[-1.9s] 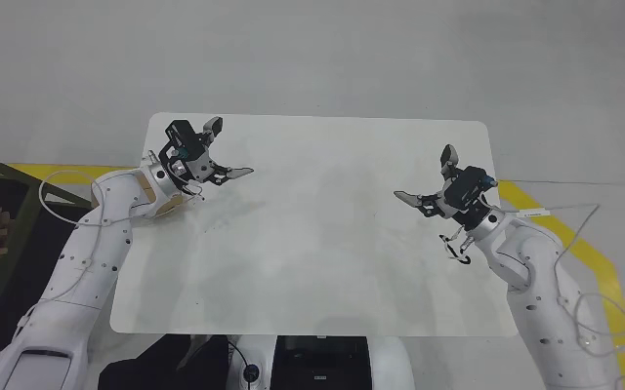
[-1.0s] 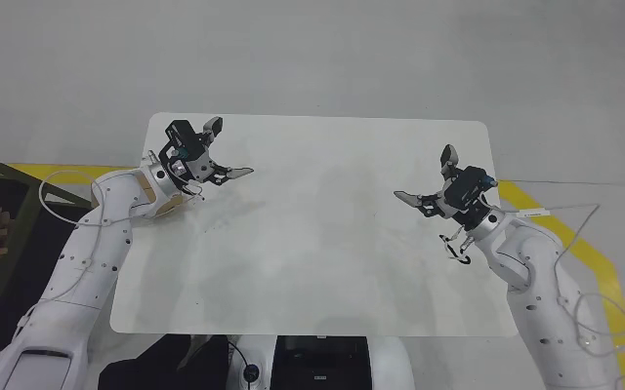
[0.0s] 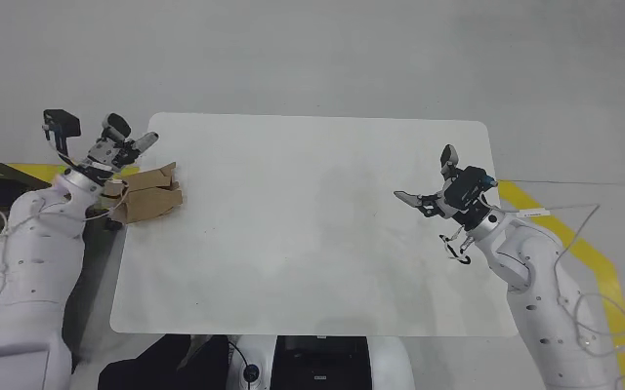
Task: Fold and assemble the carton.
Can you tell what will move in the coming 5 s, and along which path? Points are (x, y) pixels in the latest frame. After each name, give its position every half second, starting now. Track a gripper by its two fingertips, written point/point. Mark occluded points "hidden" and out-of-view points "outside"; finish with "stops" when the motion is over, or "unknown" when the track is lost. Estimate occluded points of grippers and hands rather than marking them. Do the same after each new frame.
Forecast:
brown cardboard carton: (141, 193) (141, 193) (141, 193) (141, 193) (141, 193) (141, 193) (142, 193) (143, 188) (146, 167) (173, 143) (214, 136)
robot's left gripper: (121, 118)/(157, 136) (98, 134)/(123, 138) (98, 134)/(124, 138) (56, 147)/(66, 133) (44, 176)/(48, 149) (71, 203)/(82, 175) (98, 206)/(111, 179) (111, 190)/(113, 185) (111, 156)/(111, 155) (138, 126)/(138, 126) (181, 111)/(181, 111)

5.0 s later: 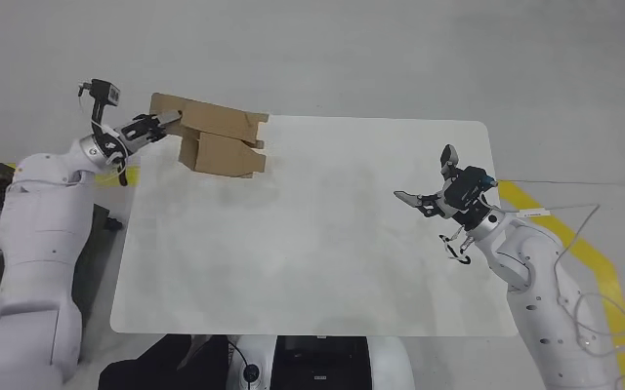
brown cardboard carton: (214, 136) (272, 159) (310, 181) (319, 191) (328, 200) (329, 198) (327, 199) (331, 200) (334, 204) (337, 209) (341, 212)
robot's left gripper: (181, 111)/(181, 111) (246, 123)/(246, 123) (301, 158)/(301, 158) (307, 165)/(308, 165) (307, 165)/(308, 165) (310, 164)/(310, 165) (317, 164)/(317, 164) (327, 163)/(327, 163) (324, 166)/(324, 166) (327, 173)/(327, 173) (332, 172)/(332, 172)
robot's right gripper: (393, 197)/(437, 149) (393, 197)/(437, 149) (393, 197)/(437, 149) (393, 197)/(437, 149) (393, 197)/(437, 149) (387, 214)/(414, 164) (375, 222)/(375, 190) (372, 217)/(367, 198) (372, 208)/(366, 201) (371, 214)/(360, 207) (359, 215)/(355, 214)

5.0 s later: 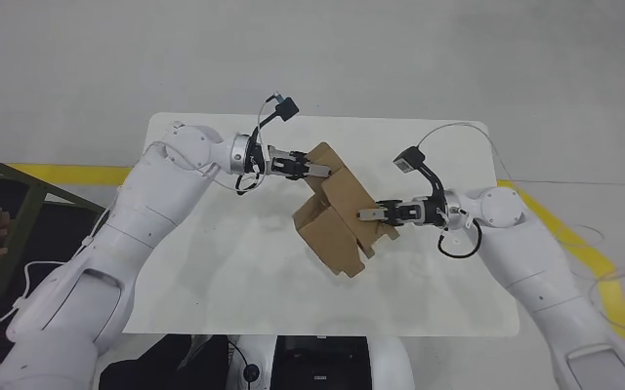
brown cardboard carton: (341, 212) (341, 212) (348, 198) (358, 181) (363, 172) (370, 158) (381, 138) (381, 133) (376, 133) (369, 145) (360, 178)
robot's left gripper: (332, 172)/(332, 172) (332, 167)/(333, 170) (296, 147)/(293, 157) (301, 161)/(302, 172) (301, 161)/(302, 172) (295, 143)/(304, 151) (316, 156)/(325, 153) (331, 158)/(339, 150) (344, 149)/(346, 146) (340, 147)/(340, 146) (323, 184)/(323, 184)
robot's right gripper: (359, 215)/(355, 214) (356, 213)/(356, 213) (366, 202)/(365, 202) (381, 180)/(381, 180) (381, 180)/(381, 180) (391, 150)/(391, 150) (394, 140)/(394, 140) (390, 145)/(390, 145) (382, 148)/(382, 148) (410, 134)/(398, 149) (415, 160)/(397, 175)

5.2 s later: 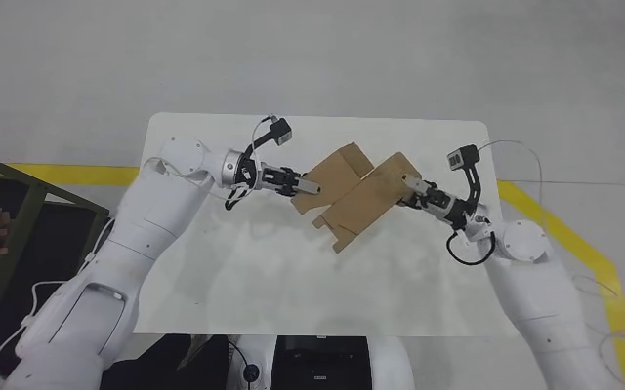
brown cardboard carton: (356, 194) (358, 197) (366, 178) (374, 159) (371, 161) (368, 164) (365, 164) (359, 166) (350, 179) (349, 193) (350, 196)
robot's left gripper: (321, 190)/(321, 190) (323, 193)/(323, 193) (318, 161)/(313, 148) (324, 149)/(321, 130) (328, 151)/(329, 132) (336, 147)/(338, 137) (338, 145)/(340, 139) (333, 140)/(333, 140) (320, 153)/(321, 153) (327, 168)/(327, 168) (330, 171)/(330, 171)
robot's right gripper: (406, 178)/(391, 186) (390, 188)/(387, 190) (404, 170)/(403, 170) (403, 166)/(403, 166) (398, 169)/(397, 169) (396, 169)/(396, 169) (394, 169)/(394, 170) (396, 165)/(394, 168) (412, 190)/(395, 200) (396, 204)/(376, 213) (381, 212)/(370, 216)

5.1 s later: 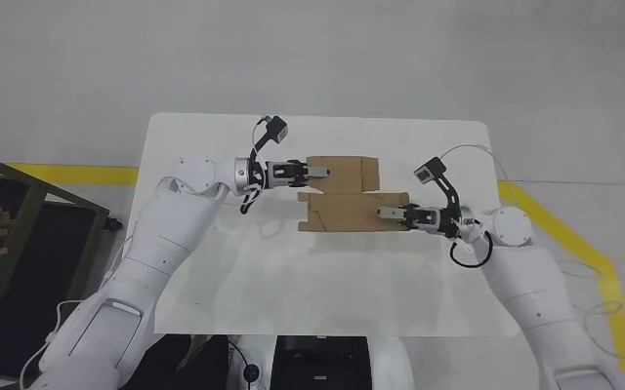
robot's left gripper: (329, 172)/(329, 172) (331, 173)/(331, 173) (330, 173)/(330, 173) (312, 177)/(311, 161) (311, 176)/(308, 161) (319, 176)/(322, 161) (322, 179)/(329, 170) (322, 183)/(330, 178) (326, 182)/(326, 182) (327, 179)/(327, 179) (329, 185)/(329, 185)
robot's right gripper: (379, 211)/(371, 215) (374, 211)/(371, 213) (370, 216)/(370, 216) (373, 211)/(373, 211) (370, 213)/(370, 213) (368, 216)/(368, 216) (367, 217)/(367, 217) (368, 219)/(368, 219) (367, 219)/(367, 219) (395, 183)/(392, 188) (400, 194)/(376, 195)

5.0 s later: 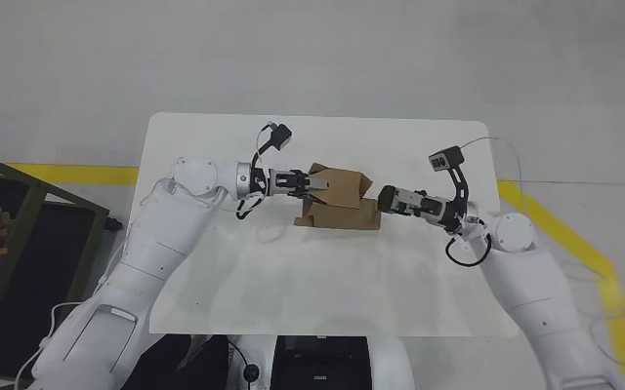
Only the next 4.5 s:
brown cardboard carton: (340, 199) (345, 203) (350, 204) stops
robot's left gripper: (329, 185)/(329, 185) (334, 190)/(334, 190) (335, 190)/(335, 190) (337, 193)/(337, 193) (338, 193)/(338, 193) (334, 191)/(339, 189) (331, 190)/(331, 187) (339, 192)/(345, 191) (330, 175)/(333, 172) (324, 177)/(329, 171)
robot's right gripper: (400, 194)/(376, 195) (389, 193)/(364, 198) (387, 188)/(358, 198) (369, 189)/(356, 194) (358, 192)/(357, 192) (355, 192)/(355, 193) (350, 193)/(350, 193) (347, 197)/(347, 197) (353, 192)/(353, 192) (353, 196)/(353, 196)

